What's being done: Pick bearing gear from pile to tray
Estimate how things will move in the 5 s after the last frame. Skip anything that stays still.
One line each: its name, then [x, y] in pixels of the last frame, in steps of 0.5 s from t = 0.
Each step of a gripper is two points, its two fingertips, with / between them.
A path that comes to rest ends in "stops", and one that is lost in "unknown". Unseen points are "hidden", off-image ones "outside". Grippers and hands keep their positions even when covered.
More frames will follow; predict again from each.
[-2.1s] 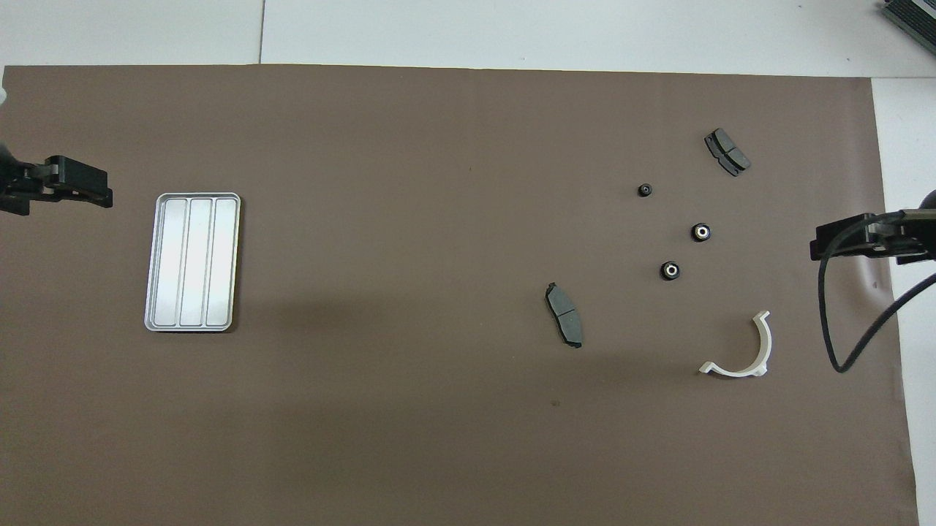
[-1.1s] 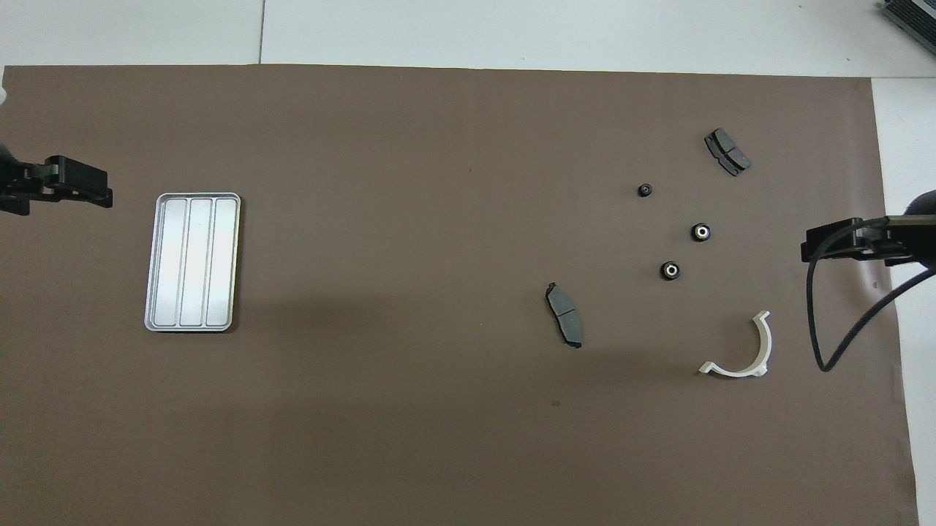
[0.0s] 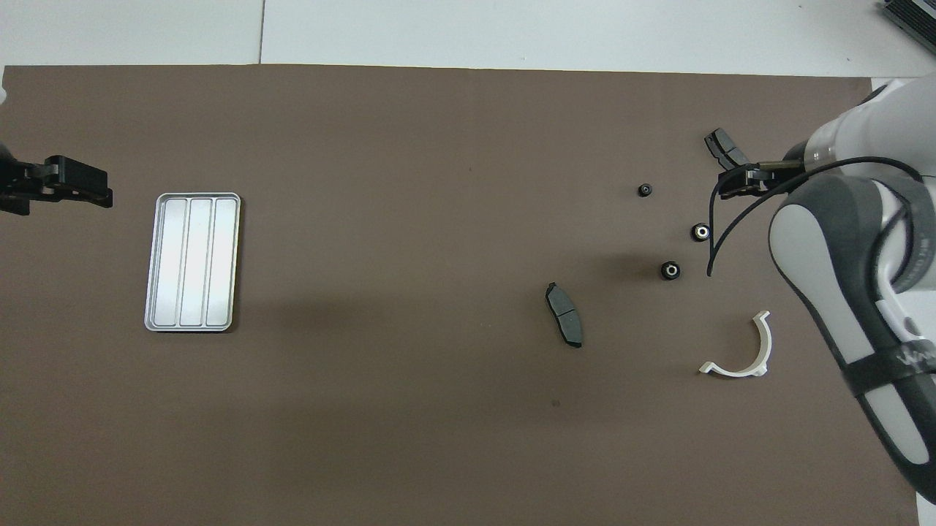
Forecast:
robot's right gripper: [740, 176]/[683, 178] [691, 177]/[640, 178] [677, 177]/[629, 178] [662, 184]/[625, 185] [666, 189]/[629, 190] [666, 189]/[634, 189] [662, 188]/[638, 189] [656, 188]/[644, 188] [665, 178]/[651, 178] [573, 188]/[559, 185] [447, 233]/[434, 228]

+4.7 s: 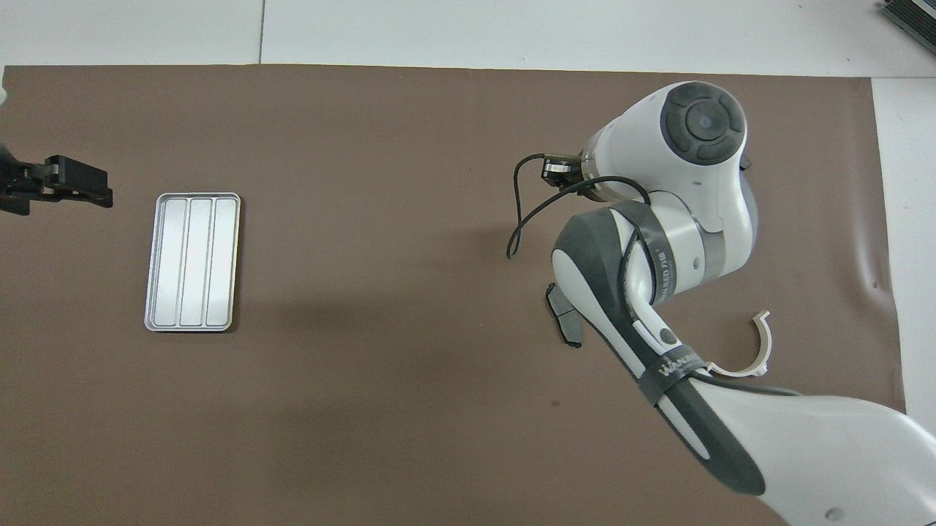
robot's left gripper: [110, 199]/[33, 207] [110, 199]/[33, 207] [110, 199]/[33, 207] [121, 211]/[45, 219] [121, 213]/[45, 220] [213, 204]/[142, 214] [338, 195]/[276, 207] [429, 224]/[374, 229] [444, 236]/[394, 240] [452, 257]/[406, 258] [450, 263]/[414, 263]
robot's right gripper: [521, 203]/[508, 200] [423, 251]/[411, 246] [436, 268]/[424, 265] [450, 270]/[417, 261] [568, 216]/[512, 200] [680, 215]/[625, 220] [698, 243]/[651, 255] [695, 264]/[650, 279] [703, 270]/[658, 284] [693, 270]/[660, 281] [691, 266]/[663, 275]

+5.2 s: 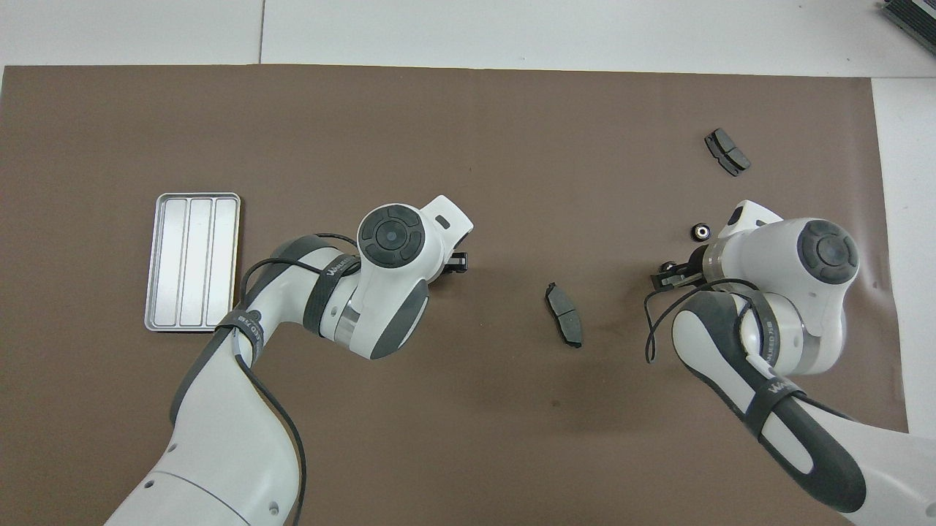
black bearing gear with silver centre: [670, 270] [670, 270] [670, 270] [670, 270] [670, 270] hidden hidden hidden hidden [456, 264] [456, 264]
robot's left gripper: [446, 261]/[417, 262] [438, 261]/[425, 261] [433, 251]/[419, 251] [314, 199]/[301, 201] [215, 216]/[201, 216] [216, 234]/[199, 233] [231, 214]/[189, 214] [301, 188]/[257, 197] [357, 182]/[317, 195] [383, 173]/[346, 187] [446, 191]/[410, 201]
robot's right gripper: [690, 264]/[662, 273] [690, 267]/[662, 275] [690, 268]/[662, 276] [685, 269]/[668, 274] [680, 270]/[663, 274] [647, 233]/[627, 233] [541, 226]/[522, 219] [463, 260]/[446, 252] [470, 268]/[451, 259] [507, 260]/[460, 241] [623, 216]/[569, 205]

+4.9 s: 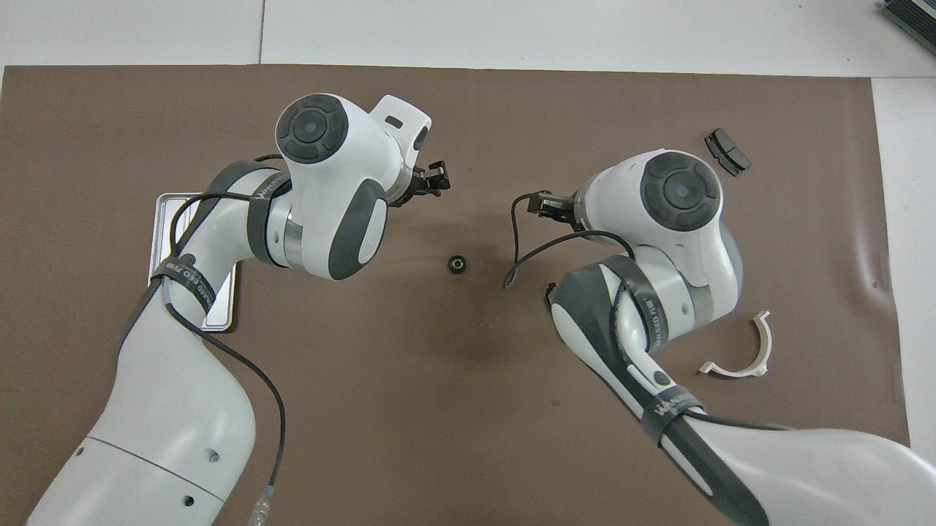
black bearing gear with silver centre: [456, 264] [456, 264] hidden hidden hidden hidden hidden hidden [181, 267] [187, 280] [192, 288]
robot's left gripper: [438, 187]/[402, 198] [462, 215]/[426, 219] [478, 244]/[446, 245] [474, 251]/[445, 252] [476, 260]/[449, 261] [471, 262]/[452, 262] [434, 230]/[415, 233] [234, 185]/[213, 186] [182, 242]/[163, 241] [200, 283]/[181, 283] [213, 258]/[172, 258]
robot's right gripper: [600, 223]/[547, 210] [719, 194]/[664, 194] [736, 210]/[685, 215] [736, 222]/[687, 229] [725, 225]/[685, 231] [722, 228]/[687, 233] [719, 231]/[692, 235] [712, 231]/[695, 233] [661, 220]/[641, 218] [543, 230]/[525, 223] [465, 264]/[449, 256]

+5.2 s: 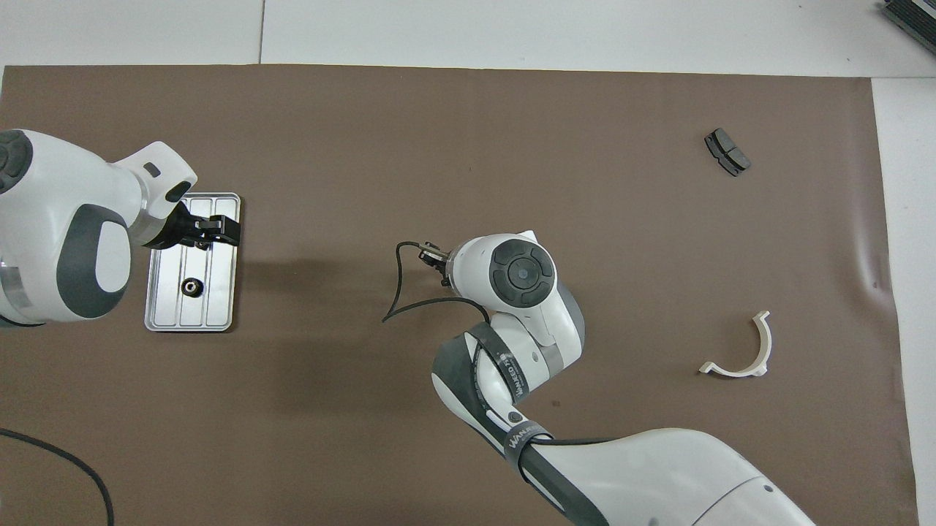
robot's left gripper: [237, 237]/[196, 239] [311, 216]/[273, 221] [391, 203]/[354, 207] [457, 230]/[423, 230] [469, 246]/[435, 244] [472, 255]/[439, 253] [478, 266]/[446, 261] [473, 270]/[443, 266] stops
robot's right gripper: [463, 271]/[447, 263] [497, 266]/[453, 245] [612, 208]/[560, 194] [704, 188]/[645, 177] [783, 194]/[713, 182] [884, 213]/[804, 206] [892, 238]/[813, 231] [894, 248]/[813, 241] stops

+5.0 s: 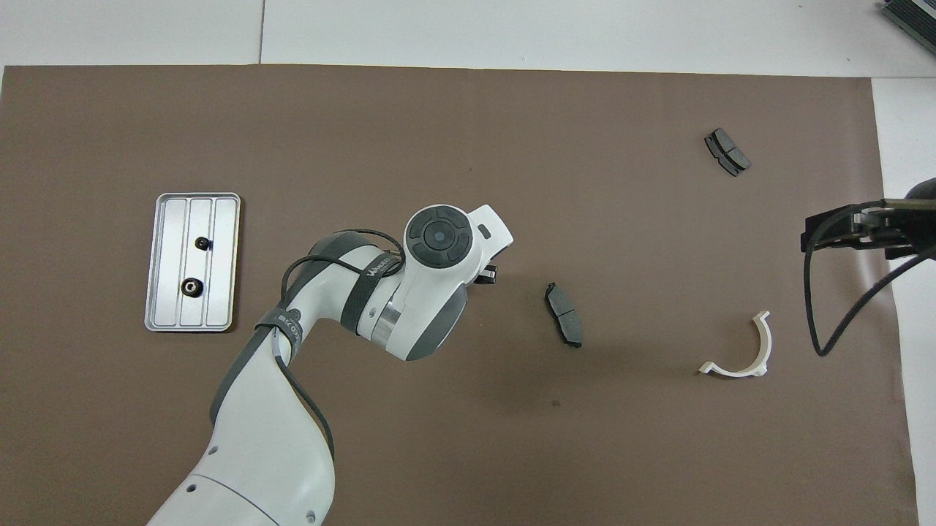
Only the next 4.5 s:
robot's left gripper: [468, 271]/[451, 269] [390, 214]/[372, 215] [255, 225]/[237, 224] [218, 265]/[200, 264] [228, 266]/[190, 263] [199, 239]/[154, 235] [108, 238]/[48, 231] [107, 234]/[30, 225] [122, 199]/[47, 199] [121, 202]/[46, 204]

